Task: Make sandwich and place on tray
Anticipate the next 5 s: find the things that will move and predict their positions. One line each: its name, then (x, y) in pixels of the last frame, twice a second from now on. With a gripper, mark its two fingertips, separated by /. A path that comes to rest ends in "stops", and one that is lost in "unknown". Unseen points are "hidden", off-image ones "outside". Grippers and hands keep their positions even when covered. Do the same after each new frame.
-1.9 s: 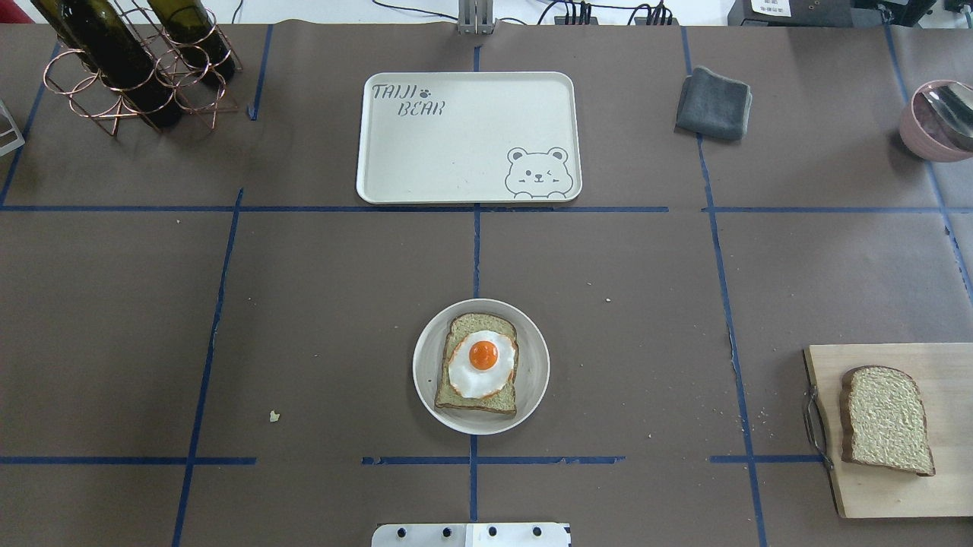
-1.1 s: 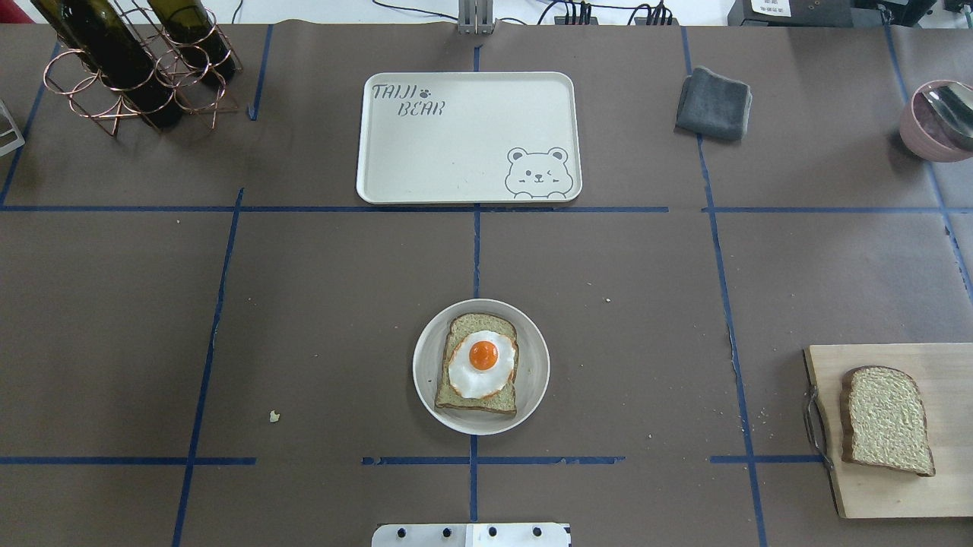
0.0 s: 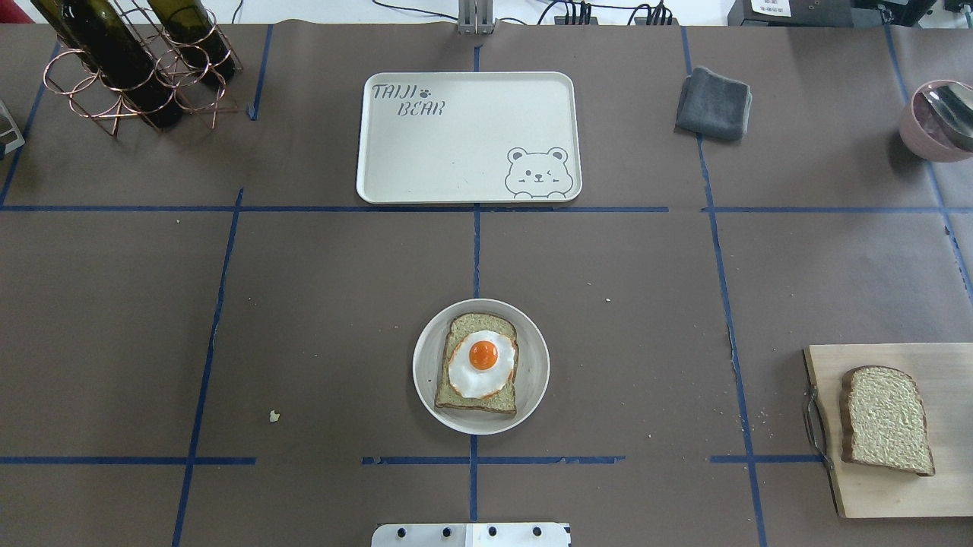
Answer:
plain bread slice: (886, 421) (886, 421) (886, 421) (886, 421) (886, 421) (886, 421) (889, 421) (893, 420) (874, 416) (856, 397) (812, 357)
robot's left gripper: outside (31, 189)/(86, 182) (78, 212)/(130, 200) stops
robot's right gripper: outside (912, 275)/(963, 285) (909, 347)/(963, 355) (922, 390)/outside (897, 406)/(954, 410) (893, 418)/(949, 421) (900, 422)/(941, 425) (911, 425)/(922, 426) (902, 420)/(911, 421) (892, 401)/(894, 401) (865, 352)/(867, 353)

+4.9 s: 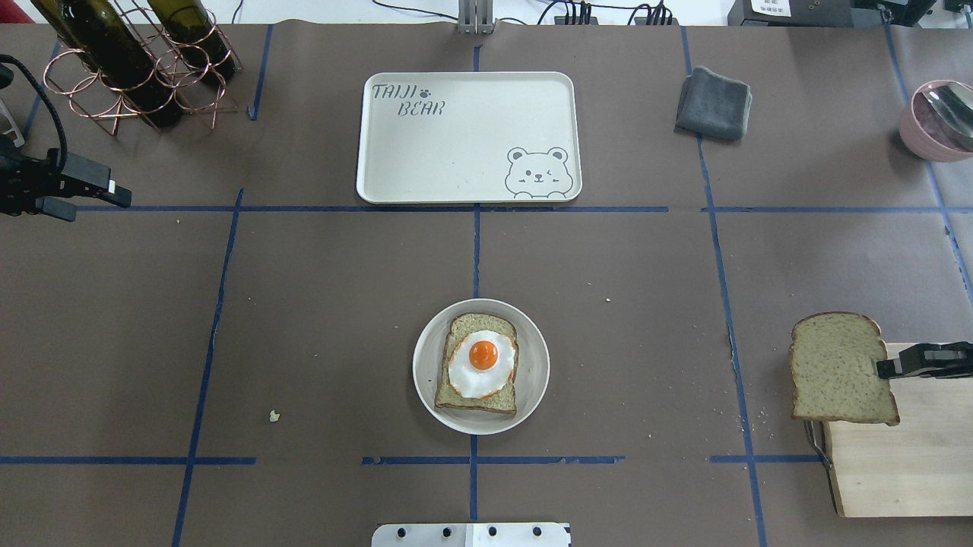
plain bread slice: (842, 369) (737, 327) (631, 286) (509, 339) (477, 360) stops
robot's left gripper: (75, 213)/(127, 201) (75, 215)/(127, 203) (75, 216)/(127, 204) (74, 217)/(127, 205) (73, 219)/(126, 206) (76, 219)/(128, 207) (107, 219)/(158, 207) (209, 241)/(261, 226) (314, 296)/(369, 280) (367, 344)/(412, 331) (392, 370)/(425, 361)
robot's right gripper: (877, 369)/(879, 369) (782, 289)/(784, 290) (640, 301)/(642, 302) (531, 350)/(534, 351) (505, 367)/(507, 368) (510, 358)/(513, 359) (513, 340)/(553, 350) (564, 310)/(625, 315) (654, 262)/(716, 259) (727, 246)/(788, 238) (756, 243)/(817, 234)

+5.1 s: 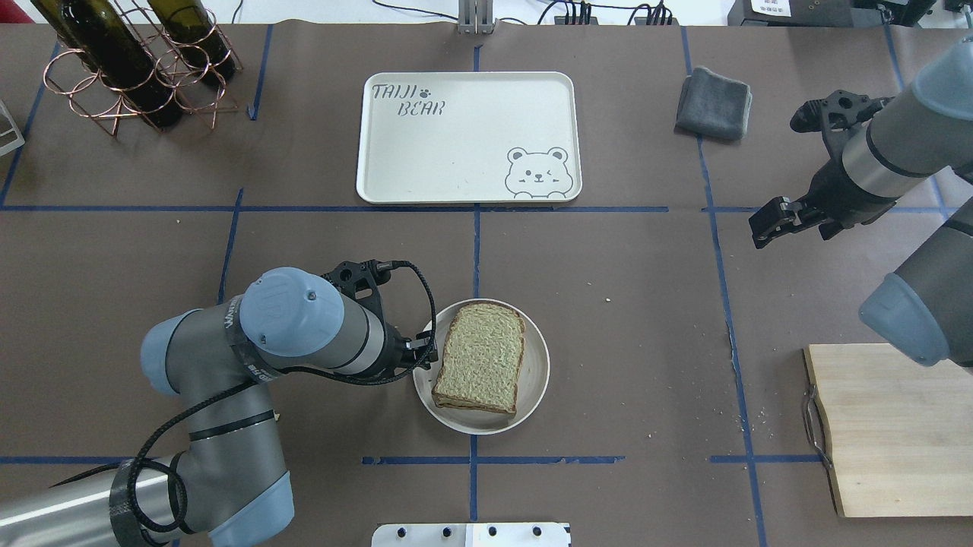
plain bread slice: (482, 356) (482, 356) (487, 348) (491, 323) (487, 270) (477, 201) (468, 132) (467, 112) (469, 114) stops
round white plate: (480, 366) (480, 366) (485, 359) (488, 337) (485, 286) (477, 218) (469, 150) (468, 128) stops
bread slice with fried egg: (479, 365) (479, 365) (485, 356) (489, 333) (487, 282) (479, 215) (471, 148) (469, 127) stops
robot's left gripper: (395, 375)/(427, 366) (403, 376)/(427, 370) (419, 372)/(424, 371) (428, 359)/(431, 358) (407, 303)/(410, 302) (410, 228)/(412, 227) (425, 180)/(426, 178) (433, 166)/(434, 164) (437, 172)/(438, 169) (409, 201)/(432, 170) (341, 223)/(386, 188)
robot's right gripper: (759, 242)/(820, 234) (763, 241)/(824, 233) (763, 240)/(825, 233) (768, 237)/(830, 230) (810, 233)/(872, 223) (896, 223)/(954, 206) (951, 216)/outside (956, 211)/outside (957, 209)/outside (962, 208)/outside outside

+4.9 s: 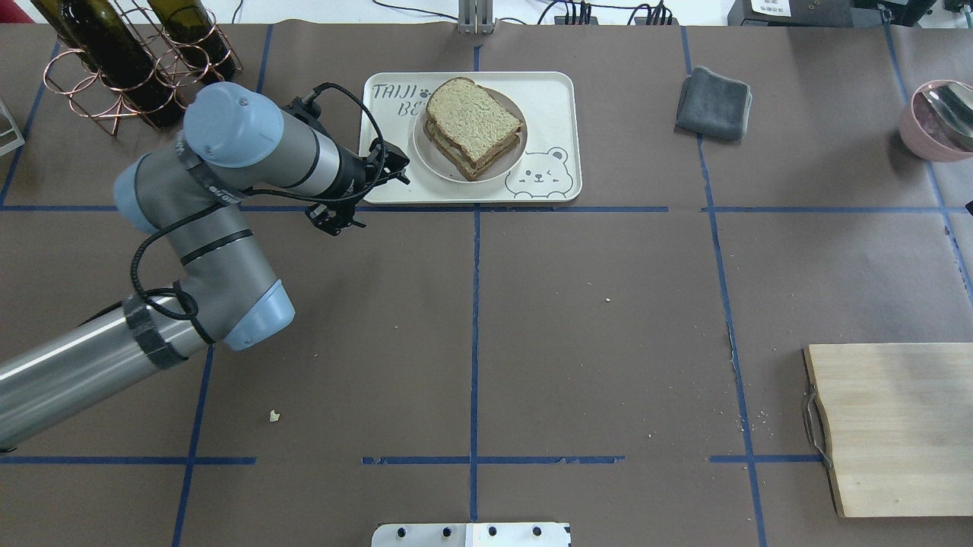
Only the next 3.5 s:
robot's left gripper: (364, 220)/(404, 182) (272, 206)/(327, 182) (127, 159)/(194, 152) outside outside outside outside outside
robot's right gripper: (971, 211)/outside outside outside outside stops

